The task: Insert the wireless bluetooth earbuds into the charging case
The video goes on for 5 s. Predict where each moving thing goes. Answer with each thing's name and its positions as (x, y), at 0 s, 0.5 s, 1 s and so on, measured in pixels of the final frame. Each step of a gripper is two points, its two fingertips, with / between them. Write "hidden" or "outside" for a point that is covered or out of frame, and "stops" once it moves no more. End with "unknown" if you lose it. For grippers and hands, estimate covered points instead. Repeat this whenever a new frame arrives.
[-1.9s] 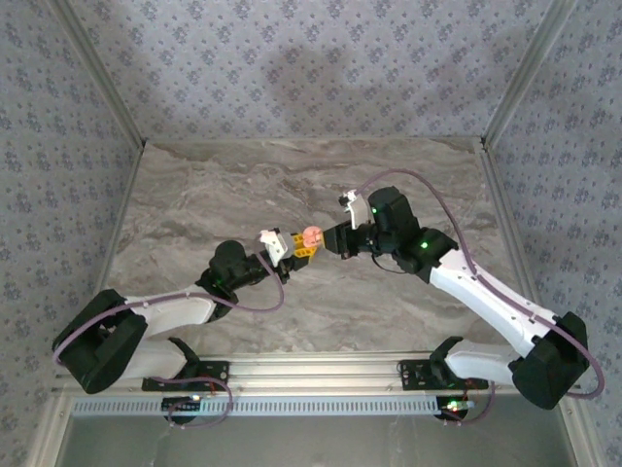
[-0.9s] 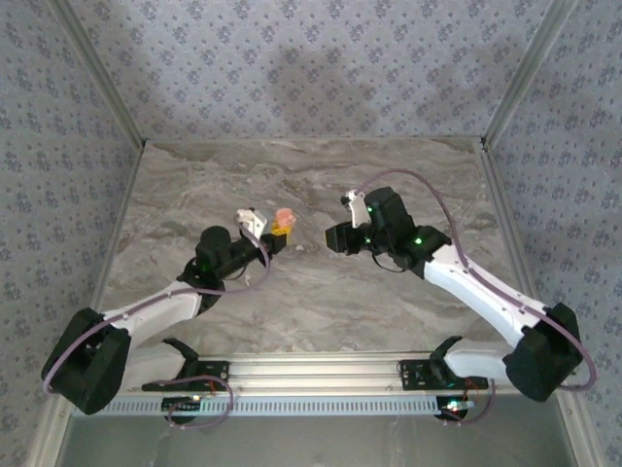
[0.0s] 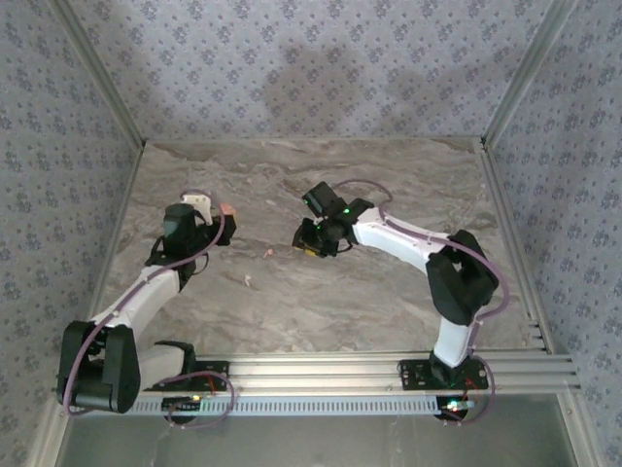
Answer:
pink charging case: (227, 211) (217, 217) (211, 219) stops
pink earbud: (268, 253) (268, 253) (268, 253) (267, 253) (271, 255) (280, 259) (323, 272) (330, 280) stops
robot's left gripper: (227, 218)/(232, 217) (219, 223)/(223, 222) (216, 226)/(220, 225) stops
robot's right gripper: (298, 246)/(307, 250) (276, 243)/(285, 249) (268, 246)/(276, 252) (265, 247)/(273, 253) (266, 249)/(271, 253) (280, 255)/(285, 259) (327, 274)/(334, 277) (328, 266)/(341, 270) (330, 276)/(341, 280) stops

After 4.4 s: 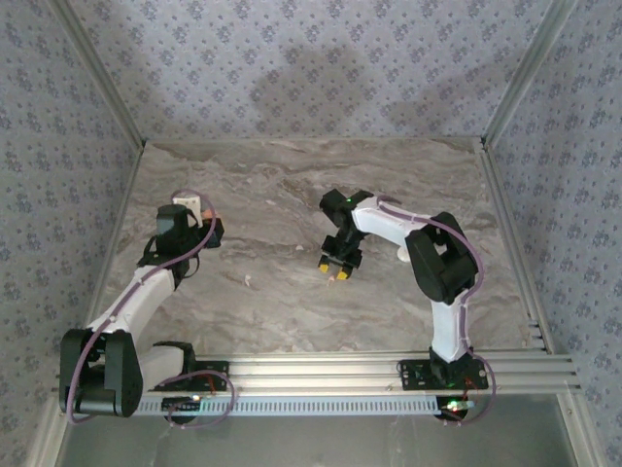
pink charging case: (209, 216) (209, 216) (209, 216) (209, 216) (209, 216) (209, 216) (209, 216) (211, 214) (239, 212) (278, 203) (310, 196)
pink earbud: (330, 280) (330, 280) (330, 280) (330, 280) (330, 280) (330, 280) (330, 280) (332, 279) (330, 257) (326, 224) (321, 197)
robot's left gripper: (213, 223)/(218, 222) (213, 223)/(218, 222) (213, 223)/(218, 222) (213, 223)/(218, 222) (213, 223)/(218, 222) (213, 223)/(218, 222) (213, 223)/(218, 222) (214, 222)/(218, 222) (233, 215)/(237, 216) (288, 214)/(291, 217) (310, 203)/(313, 208)
robot's right gripper: (327, 272)/(338, 277) (328, 275)/(338, 280) (328, 276)/(337, 280) (326, 272)/(335, 275) (329, 270)/(339, 272) (327, 274)/(338, 277) (327, 277)/(336, 279) (329, 278)/(336, 279) (331, 259)/(337, 260) (330, 211)/(335, 211) (323, 193)/(328, 193)

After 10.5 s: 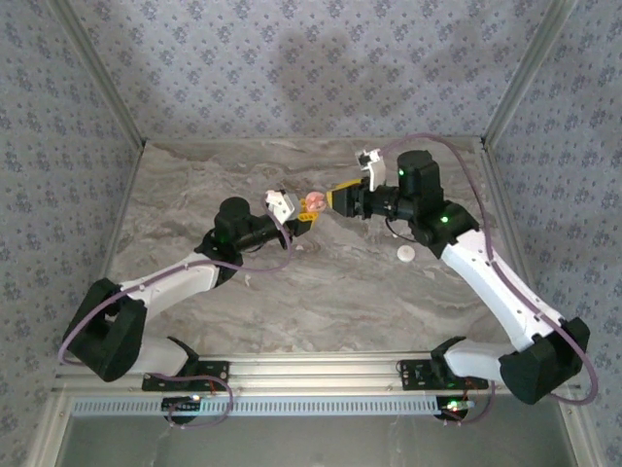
pink charging case: (315, 201) (318, 212) (318, 215) (318, 218) (318, 220) (322, 213) (325, 207) (327, 207) (327, 229) (322, 243) (319, 244)
robot's left gripper: (314, 208)/(316, 213) (316, 218)/(318, 223) (315, 221)/(317, 227) (315, 222)/(317, 228) (315, 222)/(317, 228) (316, 222)/(318, 227) (322, 228)/(323, 233) (326, 213)/(329, 214) (326, 233)/(330, 231) (322, 247)/(327, 245) (311, 251)/(321, 247)
robot's right gripper: (327, 195)/(337, 190) (329, 224)/(335, 197) (321, 235)/(321, 207) (331, 247)/(330, 223) (338, 245)/(340, 221) (323, 237)/(323, 214) (333, 247)/(336, 224) (363, 219)/(381, 213) (373, 221)/(391, 222) (372, 224)/(390, 225) (373, 229)/(391, 231)

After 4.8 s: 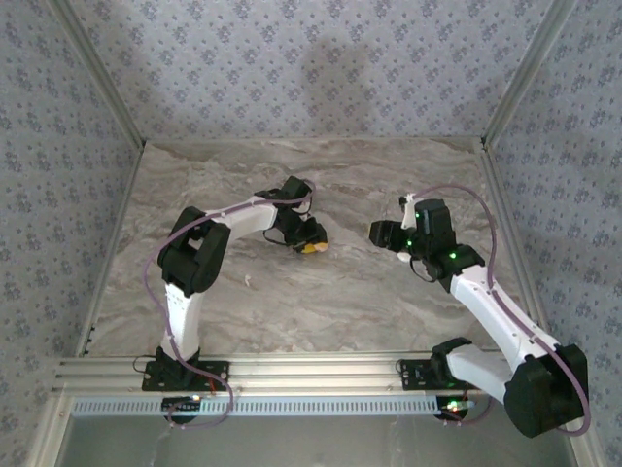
white charging case: (405, 254) (405, 254) (405, 254) (405, 254) (405, 254) (405, 254) (405, 254) (406, 254) (381, 234) (329, 212) (308, 209)
robot's left gripper: (316, 249)/(324, 245) (296, 237)/(309, 234) (269, 240)/(283, 239) (262, 243)/(275, 241) (259, 243)/(272, 241) (256, 242)/(270, 239) (254, 240)/(268, 238) (257, 239)/(270, 237) (267, 226)/(280, 226) (287, 218)/(296, 226) (296, 210)/(304, 221)
robot's right gripper: (373, 228)/(390, 230) (368, 235)/(385, 236) (379, 250)/(399, 254) (403, 248)/(422, 252) (399, 239)/(420, 243) (398, 248)/(418, 249) (397, 254)/(413, 255) (397, 255)/(415, 256) (382, 236)/(396, 237) (321, 212)/(330, 215) (299, 203)/(305, 207)

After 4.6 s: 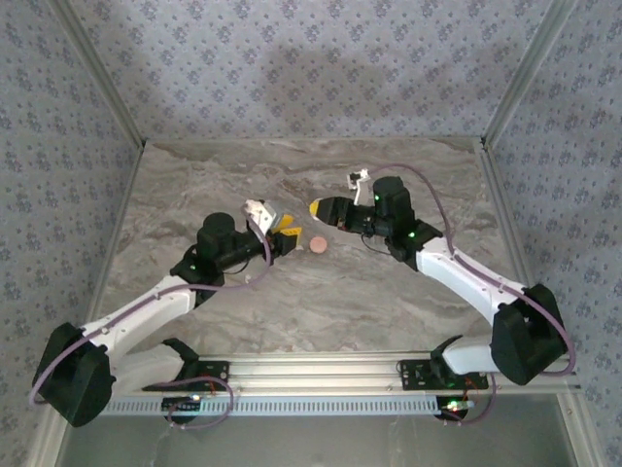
white charging case: (318, 208) (306, 209) (294, 210) (307, 225) (312, 242) (311, 250) (312, 251) (320, 246) (322, 239) (316, 241) (308, 249)
robot's left gripper: (292, 220)/(300, 229) (295, 209)/(304, 220) (297, 210)/(302, 216) (305, 222)/(308, 227) (309, 246)/(310, 252) (310, 250)/(310, 256) (311, 251)/(311, 257) (313, 235)/(314, 253) (317, 234)/(317, 248) (316, 241)/(316, 247) (301, 246)/(301, 251)
robot's right gripper: (313, 209)/(321, 212) (297, 205)/(303, 209) (294, 209)/(300, 213) (316, 227)/(329, 215) (326, 253)/(328, 230) (318, 260)/(316, 239) (317, 258)/(316, 248) (327, 252)/(326, 247) (326, 243)/(326, 238) (325, 244)/(324, 237) (322, 251)/(323, 228)

